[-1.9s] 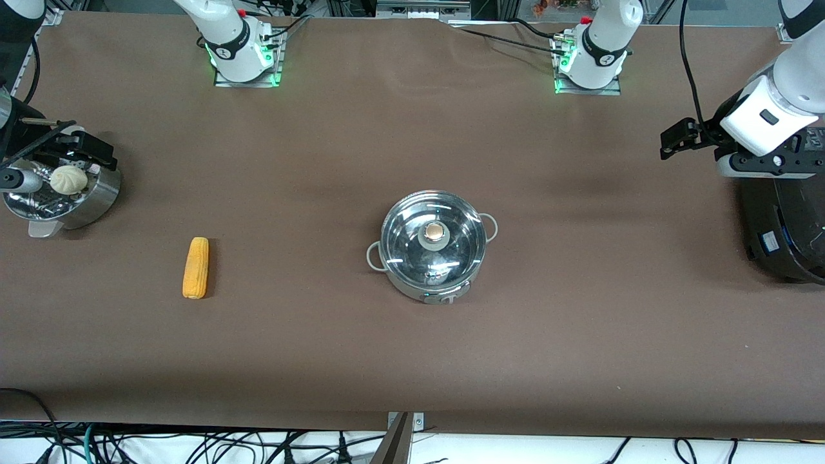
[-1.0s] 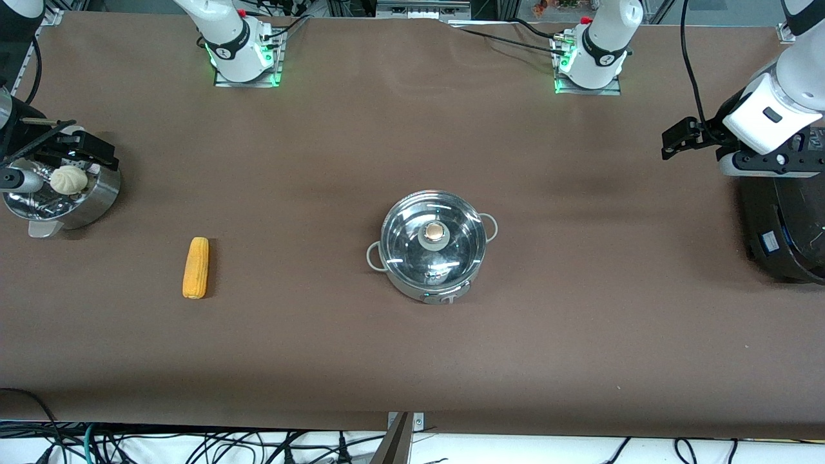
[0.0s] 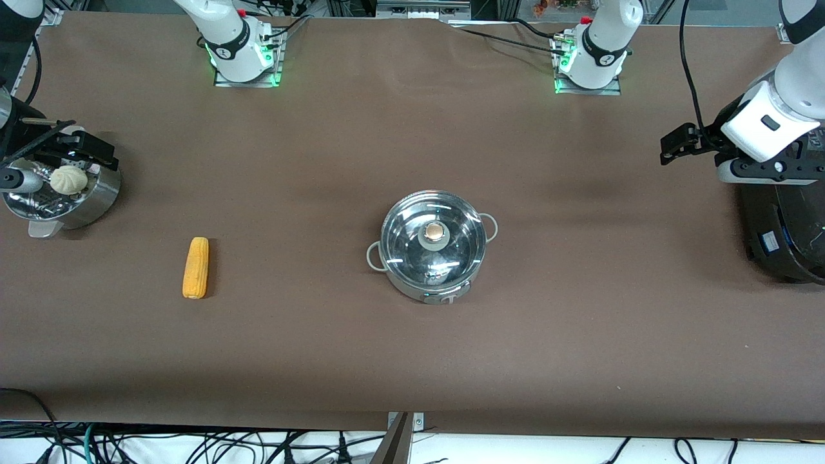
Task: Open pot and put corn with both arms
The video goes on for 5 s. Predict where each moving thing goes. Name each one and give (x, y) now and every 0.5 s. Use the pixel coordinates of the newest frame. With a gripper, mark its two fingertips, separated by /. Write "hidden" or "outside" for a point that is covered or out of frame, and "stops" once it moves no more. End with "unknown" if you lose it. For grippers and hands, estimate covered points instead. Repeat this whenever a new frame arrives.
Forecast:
yellow corn cob: (196, 268) (196, 268) (196, 268) (196, 268) (196, 268) (196, 268) (195, 268) (187, 269) (174, 264) (160, 260) (163, 254)
glass pot lid with knob: (433, 240) (433, 240) (433, 240) (433, 240) (433, 240) (433, 240) (433, 240) (434, 239) (438, 233) (441, 228) (454, 222)
robot's left gripper: (663, 159)/(714, 161) (622, 159)/(673, 166) (542, 177)/(591, 186) (442, 197)/(486, 201) (411, 216)/(450, 217) (416, 227)/(455, 228) (413, 238)/(452, 238) (413, 237)/(452, 238) (423, 239)/(443, 239) (422, 239)/(443, 239) (440, 215)/(462, 215)
robot's right gripper: (61, 164)/(113, 166) (67, 171)/(118, 174) (100, 222)/(145, 224) (154, 263)/(191, 264) (178, 268)/(212, 269) (169, 265)/(202, 265) (172, 266)/(204, 266) (183, 267)/(198, 267) (178, 273)/(190, 273) (151, 262)/(165, 261) (153, 254)/(167, 252)

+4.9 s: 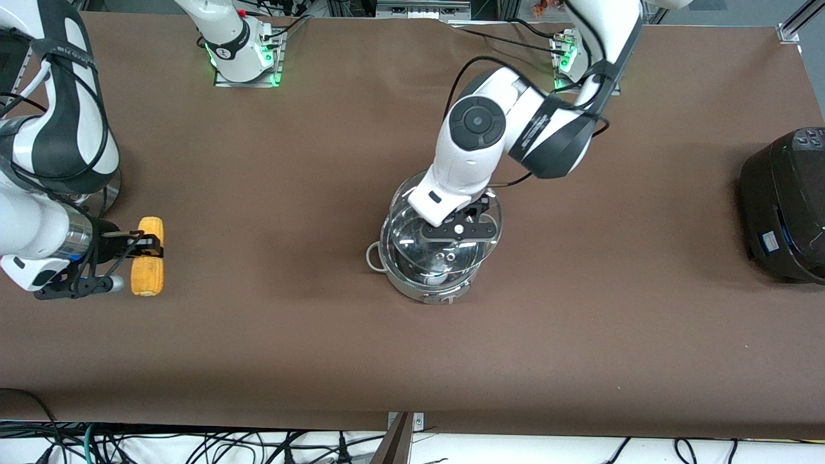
yellow corn cob: (148, 256) (249, 240) (347, 236) (413, 236) (442, 242) stops
glass pot lid with knob: (445, 223) (511, 215) (609, 218) (625, 212) (607, 224) (590, 231) stops
robot's left gripper: (435, 218)/(457, 218) (498, 213)/(522, 215) (607, 214)/(630, 223) (619, 209)/(640, 219) (601, 224)/(618, 231) (588, 228)/(604, 236) (584, 225)/(609, 239) (604, 207)/(640, 222) (634, 177)/(682, 186) (673, 166)/(725, 171) (668, 166)/(719, 167)
robot's right gripper: (146, 254)/(160, 253) (246, 238)/(259, 237) (344, 234)/(357, 233) (408, 234)/(420, 233) (437, 241)/(448, 241) (433, 246)/(446, 246) (421, 245)/(455, 245) (361, 241)/(404, 240) (235, 234)/(281, 242) (115, 210)/(165, 219) (76, 172)/(127, 180)

